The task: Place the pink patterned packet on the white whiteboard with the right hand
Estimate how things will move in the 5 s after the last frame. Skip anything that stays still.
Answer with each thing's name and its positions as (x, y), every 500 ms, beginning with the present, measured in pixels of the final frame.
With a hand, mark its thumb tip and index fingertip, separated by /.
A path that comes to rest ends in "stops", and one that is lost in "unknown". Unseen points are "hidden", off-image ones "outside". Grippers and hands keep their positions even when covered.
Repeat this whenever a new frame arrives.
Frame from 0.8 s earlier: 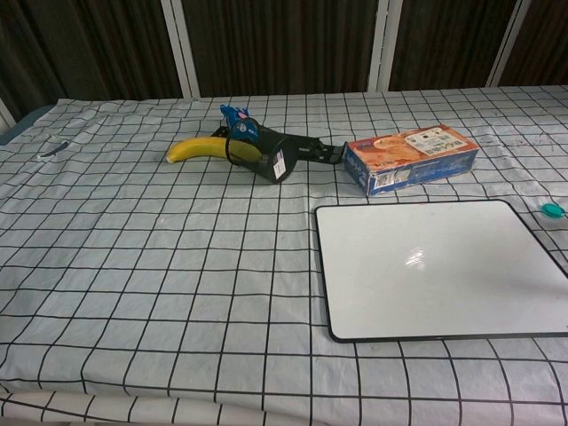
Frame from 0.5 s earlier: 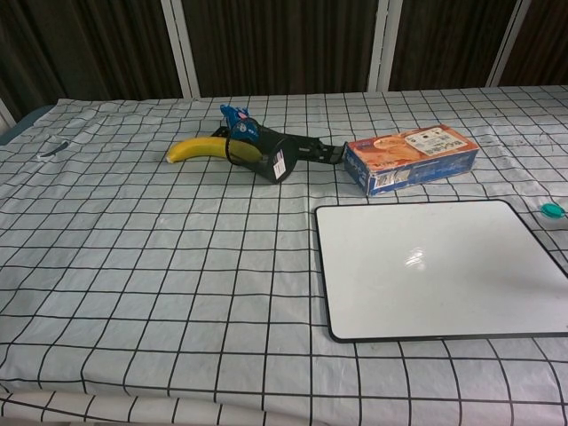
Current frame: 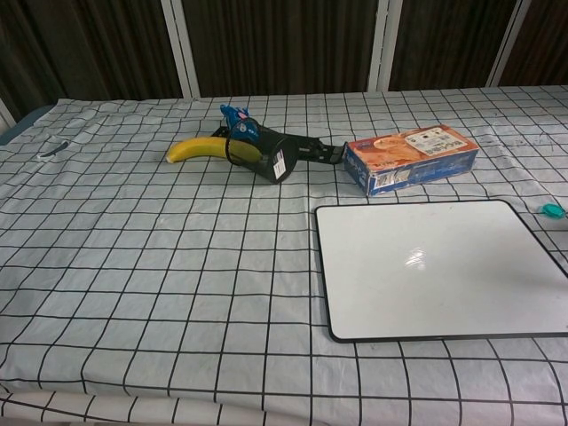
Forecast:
pink patterned packet: hidden hidden (566, 220) (456, 232) (453, 248) stops
small teal cap: (553, 210) (553, 210) (553, 210) hidden hidden (553, 210) (553, 210) (557, 213) (559, 217) (532, 210) (475, 218)
right robot hand: outside outside (566, 241)/(545, 203) (474, 258)/(433, 211) (498, 256)/(446, 193) (560, 218)/(532, 183) (557, 225)/(540, 200) (563, 225)/(551, 206) (562, 227)/(554, 210) (535, 219)/(527, 202) (479, 229)/(467, 210)

